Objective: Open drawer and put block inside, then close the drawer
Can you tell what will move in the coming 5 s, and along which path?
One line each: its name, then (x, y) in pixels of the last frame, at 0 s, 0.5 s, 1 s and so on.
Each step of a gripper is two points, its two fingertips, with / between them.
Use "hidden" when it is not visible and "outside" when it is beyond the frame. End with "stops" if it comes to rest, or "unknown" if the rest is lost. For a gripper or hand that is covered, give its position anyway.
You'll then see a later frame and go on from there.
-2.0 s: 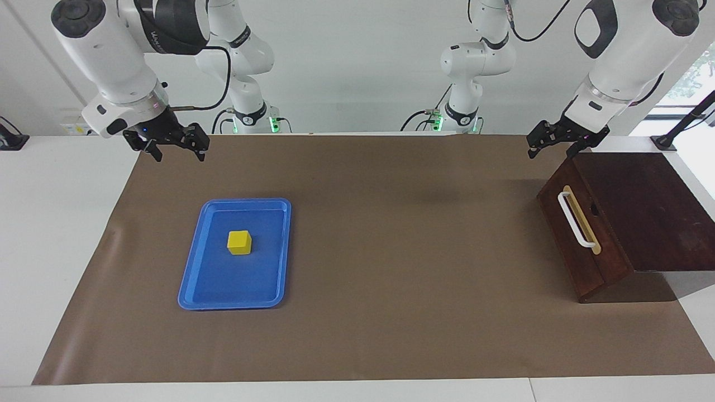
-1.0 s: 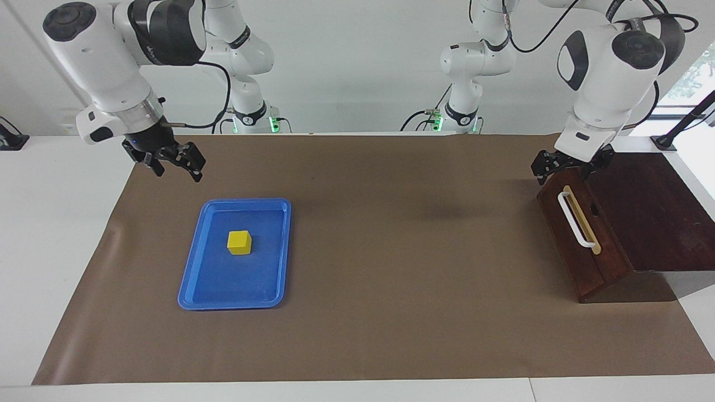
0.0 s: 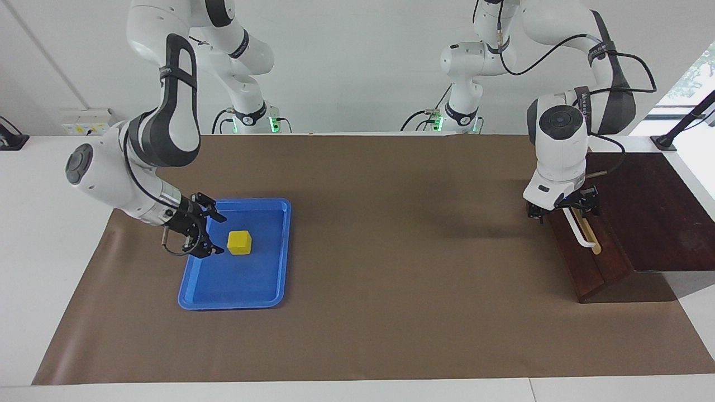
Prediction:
yellow block: (239, 242) (239, 242) (239, 242) (239, 242) (239, 242) (239, 242) (239, 242) (239, 242) (240, 240) (242, 238) (273, 231)
wooden drawer with white handle: (619, 223) (619, 223) (619, 223) (612, 223) (590, 224) (570, 225) (563, 226) stops
robot's left gripper: (544, 221)/(582, 215) (543, 225)/(579, 217) (538, 227)/(573, 218) (534, 231)/(568, 222) (509, 233)/(543, 226) (487, 231)/(520, 225) (475, 229)/(508, 223) (461, 227)/(494, 222) (485, 218)/(516, 208) (516, 211)/(536, 192) (521, 213)/(523, 186)
robot's right gripper: (224, 222)/(221, 251) (233, 227)/(230, 255) (234, 224)/(232, 251) (235, 227)/(232, 253) (237, 229)/(234, 254) (239, 230)/(236, 255) (241, 231)/(237, 255) (240, 232)/(237, 255) (240, 236)/(238, 252) (243, 235)/(243, 250) (254, 235)/(256, 250)

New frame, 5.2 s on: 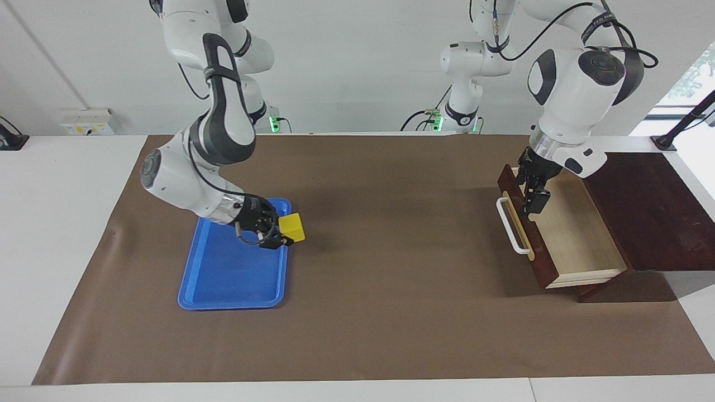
yellow block: (292, 228) (365, 207) (396, 207) (405, 210) (407, 211) (407, 211) (407, 211) (407, 211) (407, 211) (407, 212) (454, 204)
robot's left gripper: (524, 213)/(520, 185) (490, 211)/(479, 183) (451, 215)/(438, 188) (423, 214)/(412, 187) (416, 224)/(406, 197) (410, 228)/(400, 200) (415, 226)/(404, 198) (417, 225)/(406, 198) (415, 222)/(409, 205) (416, 222)/(410, 205) (451, 217)/(442, 200)
robot's right gripper: (284, 228)/(287, 244) (361, 205)/(366, 221) (390, 203)/(393, 220) (400, 209)/(403, 225) (400, 208)/(403, 225) (400, 209)/(403, 225) (400, 208)/(403, 225) (400, 208)/(403, 225) (401, 208)/(404, 225) (397, 207)/(401, 229) (362, 210)/(362, 241)

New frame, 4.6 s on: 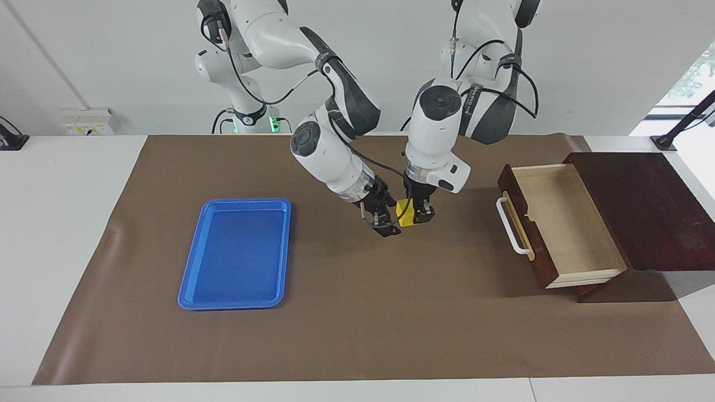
yellow block: (407, 212) (462, 202) (534, 196) (562, 202) (555, 208) stops
robot's left gripper: (418, 222)/(411, 205) (462, 215)/(453, 198) (556, 205)/(545, 187) (578, 213)/(569, 195) (565, 218)/(556, 201) (559, 219)/(551, 203) (558, 219)/(549, 203) (566, 223)/(551, 197) (554, 215)/(537, 187) (515, 219)/(501, 191) (520, 230)/(506, 202)
robot's right gripper: (394, 207)/(397, 232) (353, 210)/(354, 240) (280, 197)/(292, 222) (230, 164)/(257, 178) (181, 152)/(218, 155) (171, 155)/(211, 156) stops

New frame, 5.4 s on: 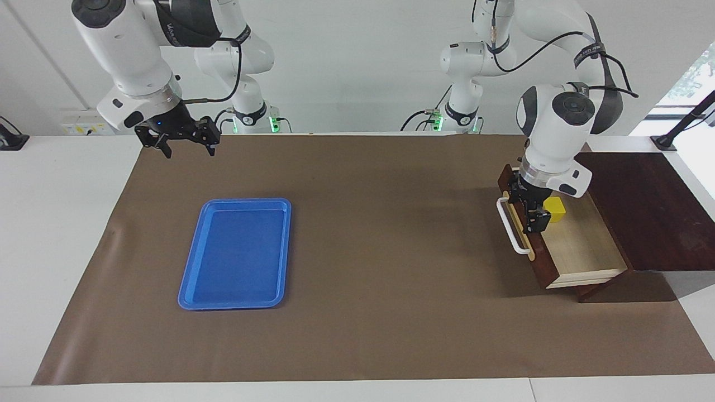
wooden drawer with white handle: (562, 227) (572, 227) (603, 224) (616, 223) stops
robot's left gripper: (528, 231)/(514, 204) (538, 231)/(523, 204) (573, 228)/(555, 201) (592, 225)/(573, 198) (595, 224)/(577, 197) (590, 205)/(577, 177) (552, 182)/(563, 158) (538, 177)/(567, 167) (527, 175)/(560, 171) (528, 160)/(564, 158) (529, 157)/(564, 156)

